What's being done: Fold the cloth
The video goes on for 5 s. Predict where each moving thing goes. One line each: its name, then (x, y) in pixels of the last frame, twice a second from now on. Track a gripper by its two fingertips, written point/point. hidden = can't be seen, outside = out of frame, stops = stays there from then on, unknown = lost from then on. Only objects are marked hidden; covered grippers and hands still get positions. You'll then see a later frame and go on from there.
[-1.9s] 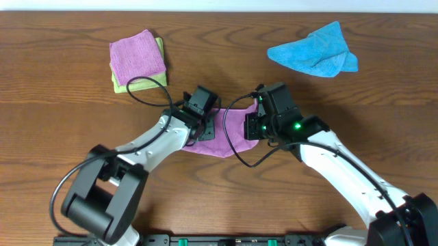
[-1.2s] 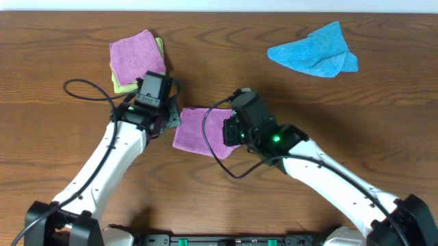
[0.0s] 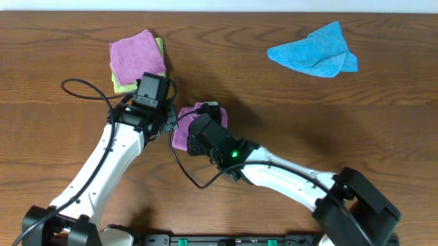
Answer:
robot's left gripper: (157, 119)/(169, 117) (156, 118)/(168, 116) (161, 121)/(171, 120) (172, 122)/(181, 120) (183, 134)/(186, 134) (183, 148)/(184, 148) (181, 125)/(182, 125) (171, 133)/(201, 132) (167, 124)/(198, 124) (190, 132)/(190, 132) (173, 144)/(174, 144)
robot's right gripper: (192, 133)/(192, 133) (169, 134)/(197, 132) (173, 138)/(205, 134) (221, 123)/(254, 125) (242, 109)/(275, 113) (240, 104)/(273, 108) (250, 110)/(284, 114) (268, 113)/(305, 110) (271, 121)/(308, 119) (272, 127)/(308, 125) (272, 127)/(308, 125)

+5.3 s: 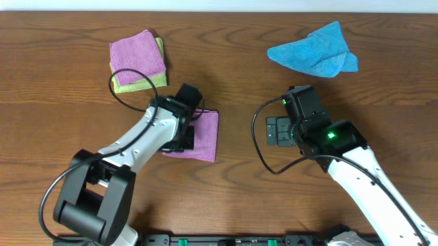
robot's left gripper: (176, 148)/(176, 148) (170, 157)/(182, 158) (170, 124)/(202, 125) (169, 126)/(200, 128) (172, 127)/(204, 129) (174, 125)/(206, 127) (175, 124)/(206, 125) (175, 124)/(206, 125) (171, 125)/(203, 128) stops
robot's right gripper: (272, 126)/(308, 124) (272, 126)/(308, 124) (280, 133)/(317, 133) (318, 165)/(355, 171) (324, 167)/(362, 177) (356, 168)/(390, 192) (354, 177)/(385, 202) (350, 179)/(381, 203) (349, 174)/(380, 198) (338, 171)/(370, 190) (337, 171)/(370, 190)

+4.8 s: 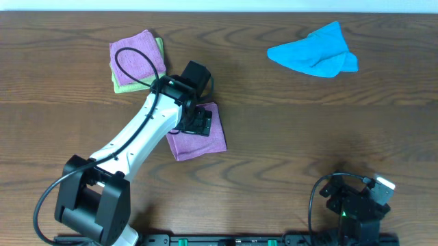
robot's left gripper: (171, 124)/(202, 129) (171, 124)/(202, 129) (171, 127)/(203, 130) (171, 128)/(203, 130) (171, 128)/(203, 129) (169, 128)/(195, 110) (169, 118)/(193, 100) (171, 127)/(197, 112) (163, 133)/(188, 124) (156, 132)/(178, 124) (164, 130)/(181, 123)
robot's right gripper: (337, 171)/(370, 190) (331, 171)/(363, 188) (308, 177)/(346, 171) (298, 185)/(332, 172) stops

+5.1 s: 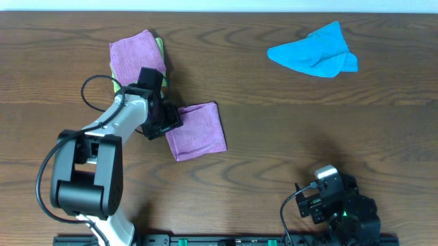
robot's left gripper: (163, 132)/(181, 124) (172, 128)/(176, 126) (176, 127)/(177, 127) (177, 124)/(179, 123) (182, 113)/(184, 112) (182, 114)/(185, 112) (171, 117)/(194, 104) (166, 137)/(190, 118) (205, 158)/(218, 131) (192, 156)/(195, 130) (190, 141)/(190, 135)

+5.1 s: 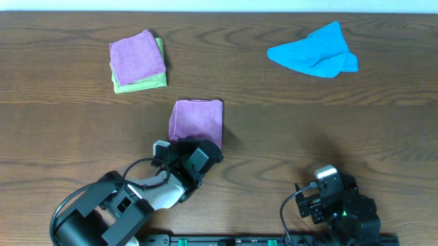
purple cloth: (196, 124) (194, 108) (156, 64) (124, 35) (120, 30) (117, 27) (123, 35) (129, 42) (132, 44) stops
robot's left gripper: (189, 139)/(189, 139) (190, 113)/(190, 112) (155, 45)/(155, 44) (126, 19)/(126, 19) (114, 12)/(114, 11) (115, 11)/(114, 10) (120, 17)/(120, 16) (126, 31)/(126, 30) (128, 45)/(128, 45) (131, 73)/(133, 45) (125, 76)/(127, 44)

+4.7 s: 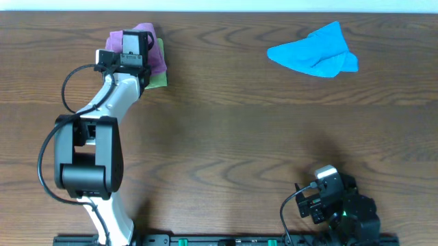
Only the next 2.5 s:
robot's left gripper: (132, 73)/(133, 44) (118, 94)/(123, 61) (84, 149)/(116, 123) (101, 159)/(138, 156) (111, 177)/(145, 176) (112, 178)/(146, 177)

